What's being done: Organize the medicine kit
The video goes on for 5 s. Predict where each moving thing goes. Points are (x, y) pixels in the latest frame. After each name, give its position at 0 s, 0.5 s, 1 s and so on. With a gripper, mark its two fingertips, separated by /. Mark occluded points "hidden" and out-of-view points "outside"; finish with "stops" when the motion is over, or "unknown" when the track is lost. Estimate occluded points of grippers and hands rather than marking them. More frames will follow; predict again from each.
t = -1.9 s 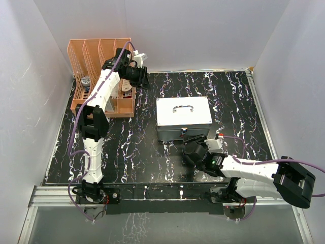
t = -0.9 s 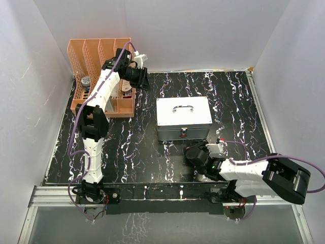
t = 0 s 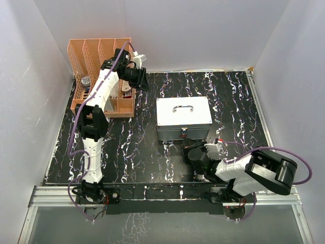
robot's right gripper: (186, 137)/(186, 138) (186, 136)/(186, 137) (185, 135)/(185, 136) (184, 134)/(185, 134) (183, 132)/(183, 133) (183, 135)/(184, 135) (183, 136)/(183, 136) (183, 134)/(183, 134) (182, 133)/(183, 134) (184, 137)/(185, 138) (179, 141)/(191, 145)

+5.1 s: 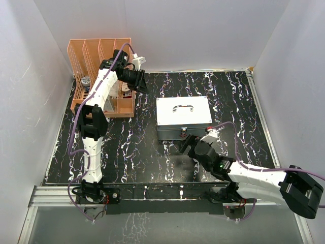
robot's left gripper: (146, 92)/(148, 93) (146, 93)/(149, 93) (147, 93)/(149, 94) (148, 94)/(150, 94) (148, 94)/(150, 94) (150, 97)/(152, 97) (150, 99)/(152, 99) (152, 101)/(154, 101) (152, 102)/(153, 102) stops
robot's right gripper: (179, 142)/(192, 145) (176, 143)/(190, 141) (182, 135)/(197, 130) (182, 139)/(194, 131) (182, 139)/(193, 131) (180, 141)/(190, 133) (181, 139)/(188, 132) (186, 136)/(190, 131) (185, 136)/(188, 133) (184, 134)/(187, 131) (182, 136)/(185, 131)

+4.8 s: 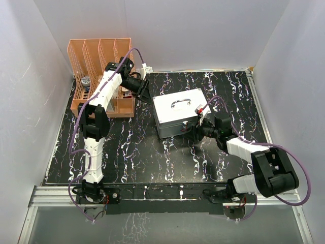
robot's left gripper: (152, 104)/(153, 104) (151, 105)/(153, 105) (151, 106)/(153, 106) (151, 107)/(153, 108) (153, 108)/(154, 108) (156, 113)/(158, 114) (159, 114)/(161, 115) (159, 110)/(161, 111) (159, 107)/(160, 108) stops
robot's right gripper: (183, 134)/(186, 130) (182, 134)/(185, 129) (181, 133)/(183, 129) (180, 133)/(182, 129) (181, 135)/(182, 132) (182, 138)/(184, 134) (183, 135)/(186, 131) (188, 130)/(191, 127) (187, 127)/(190, 124) stops

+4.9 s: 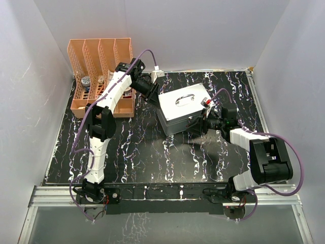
silver metal medicine case: (186, 109) (186, 109) (186, 108) (185, 107) (185, 106) (184, 104) (183, 103) stops
robot's right gripper: (186, 129)/(188, 125) (188, 128)/(190, 126) (191, 123)/(195, 119) (195, 119)/(199, 115) (192, 121)/(195, 116) (192, 120)/(195, 116) (192, 120)/(196, 115) (191, 119)/(193, 113) (191, 118)/(193, 113) (191, 118)/(191, 117) (191, 115)/(192, 112)

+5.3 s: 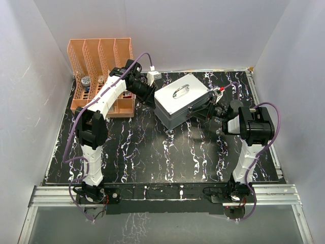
robot's right gripper: (191, 113)/(193, 109) (188, 115)/(190, 111) (187, 116)/(189, 112) (187, 115)/(189, 111) (188, 116)/(189, 112) (188, 117)/(190, 114) (187, 118)/(189, 114) (186, 118)/(188, 114) (186, 117)/(189, 114) (187, 116)/(189, 112) (187, 115)/(190, 111)

